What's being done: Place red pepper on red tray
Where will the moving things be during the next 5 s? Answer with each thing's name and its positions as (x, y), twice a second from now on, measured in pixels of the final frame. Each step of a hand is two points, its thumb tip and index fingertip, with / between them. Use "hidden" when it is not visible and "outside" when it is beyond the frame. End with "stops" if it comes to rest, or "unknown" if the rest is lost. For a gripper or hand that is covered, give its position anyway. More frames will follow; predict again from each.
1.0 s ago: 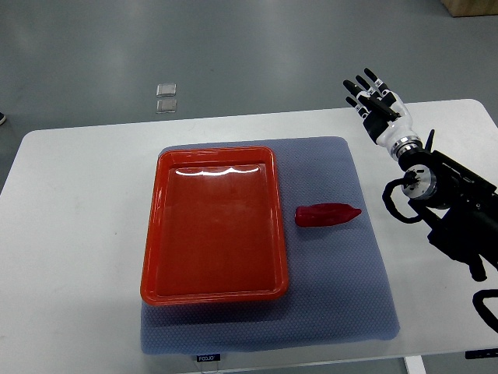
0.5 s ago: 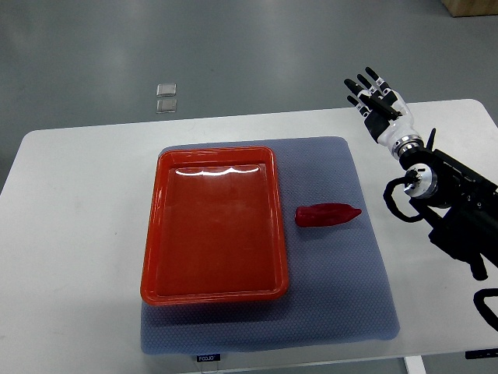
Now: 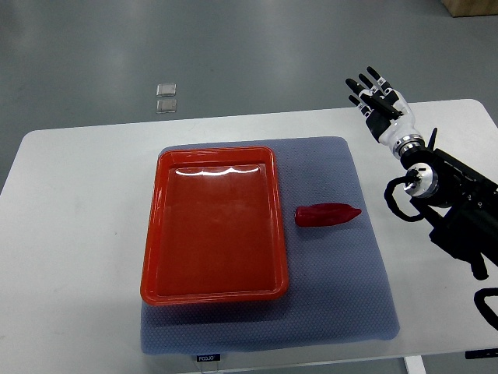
red pepper: (327, 215) (327, 215) (327, 215) (327, 215) (327, 215) (327, 215) (327, 216) (328, 217) (327, 211) (318, 163) (268, 158)
black and white robot hand: (348, 80)/(369, 69) (347, 79)/(368, 66) (353, 79)/(374, 51) (340, 129)/(338, 86) (336, 194)/(310, 148) (338, 221)/(309, 179) (337, 231)/(313, 199) (336, 225)/(316, 206) (335, 216)/(317, 201) (327, 168)/(310, 152) (279, 164)/(261, 147)

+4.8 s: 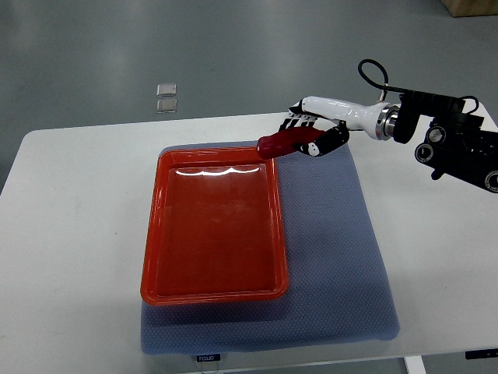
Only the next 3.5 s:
red pepper: (288, 141) (237, 186) (219, 210) (212, 215) stops
black and white robot hand: (298, 147)/(281, 129) (248, 192)/(229, 174) (230, 214)/(212, 197) (229, 227)/(206, 191) (239, 191)/(223, 142) (258, 131)/(258, 77) (319, 85)/(338, 55) (350, 77)/(373, 62)

